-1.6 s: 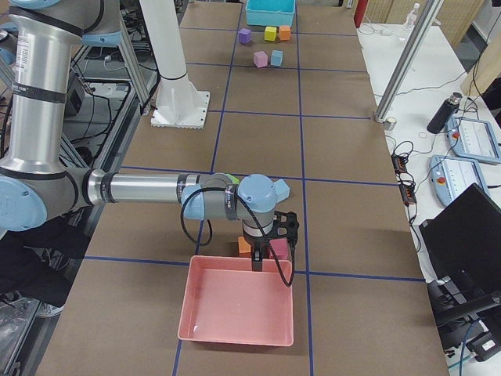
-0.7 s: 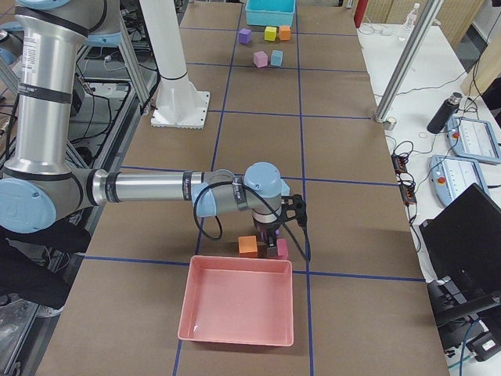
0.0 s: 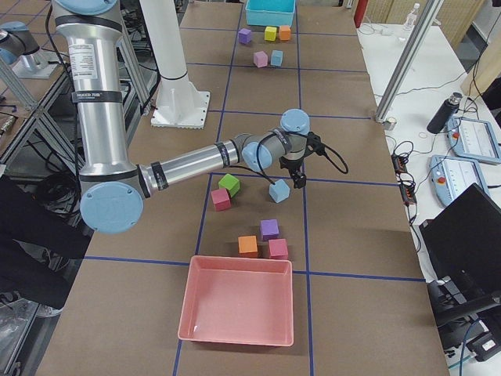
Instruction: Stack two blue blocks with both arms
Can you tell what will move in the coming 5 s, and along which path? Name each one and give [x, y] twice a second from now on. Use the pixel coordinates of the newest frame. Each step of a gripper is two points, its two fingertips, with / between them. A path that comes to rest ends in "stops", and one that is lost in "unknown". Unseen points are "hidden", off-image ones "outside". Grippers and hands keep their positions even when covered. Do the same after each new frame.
light blue block: [279, 190] [279, 190] [279, 190] [279, 190] [279, 190] [279, 167] [279, 142] [276, 117] [275, 108] stops
robot's right gripper: [283, 167]/[295, 184] [277, 169]/[290, 184] [274, 176]/[287, 191] [273, 181]/[285, 196] [272, 183]/[283, 197] [274, 179]/[281, 188] [277, 140]/[280, 150] [272, 109]/[273, 117] [274, 105]/[275, 112] stops

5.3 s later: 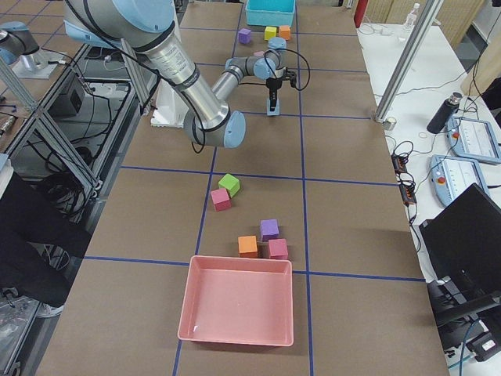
robot's left gripper: outside outside outside outside [298, 3]/[294, 9] [297, 19]/[293, 25] [292, 34]/[288, 41] [284, 46]/[280, 54] [280, 50]/[276, 58] [276, 55]/[272, 62] [275, 58]/[273, 63]
robot's right gripper: [271, 105]/[272, 111] [271, 103]/[272, 112] [278, 91]/[279, 103] [295, 99]/[297, 113] [302, 131]/[307, 147] [289, 186]/[298, 206] [267, 224]/[274, 249] [264, 227]/[271, 252] stops

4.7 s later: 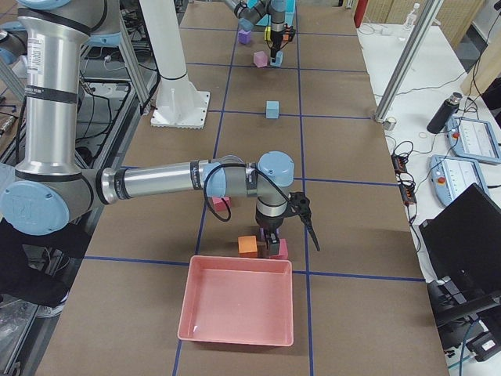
light blue block: [276, 58] [278, 59] [280, 60] [277, 71] [275, 80] [275, 88] [274, 96] stops
robot's left gripper: [276, 56]/[272, 63] [275, 58]/[273, 63] [280, 59]/[278, 64] [275, 69]/[275, 75] [272, 83]/[273, 89] [272, 94]/[273, 101] [273, 96]/[273, 103] [273, 96]/[273, 103] [272, 96]/[273, 104] [272, 90]/[273, 101] [283, 63]/[281, 73]

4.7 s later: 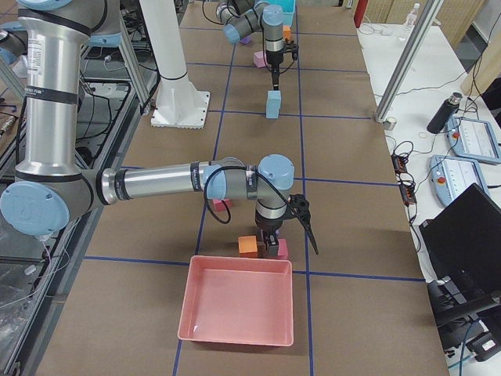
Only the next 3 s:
robot's left gripper: [276, 81]/[276, 91] [291, 45]/[288, 54] [298, 9]/[293, 17] outside outside stops

